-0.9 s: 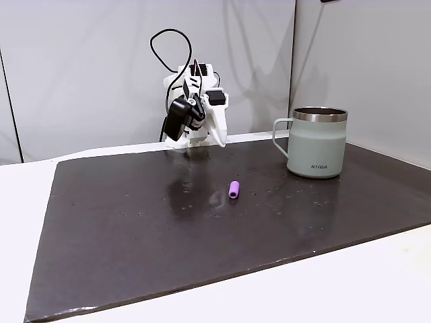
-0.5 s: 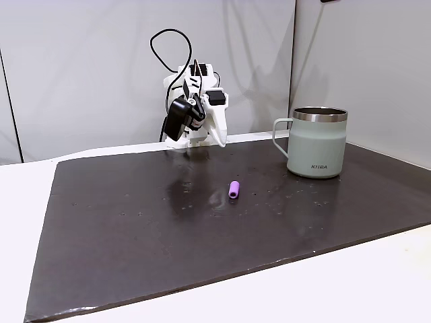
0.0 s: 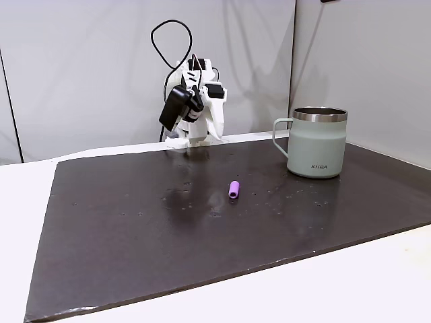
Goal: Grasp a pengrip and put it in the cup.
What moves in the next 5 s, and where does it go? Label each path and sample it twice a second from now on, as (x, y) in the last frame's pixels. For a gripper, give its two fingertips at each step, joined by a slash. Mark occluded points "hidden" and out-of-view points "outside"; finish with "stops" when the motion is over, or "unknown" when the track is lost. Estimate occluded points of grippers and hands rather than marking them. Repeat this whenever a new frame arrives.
purple pen grip: (234, 190) (234, 190) (234, 190) (234, 190) (234, 190) (234, 190) (232, 162) (231, 128) (266, 100) (304, 90) hidden
white robot gripper: (219, 140)/(221, 138) (220, 118)/(223, 116) (216, 137)/(219, 134) (211, 156)/(215, 154) (213, 168)/(228, 167) (220, 188)/(246, 187) (224, 166)/(244, 163) (226, 132)/(238, 128) (262, 104)/(270, 100) (301, 95)/(308, 90) (309, 95)/(333, 84)

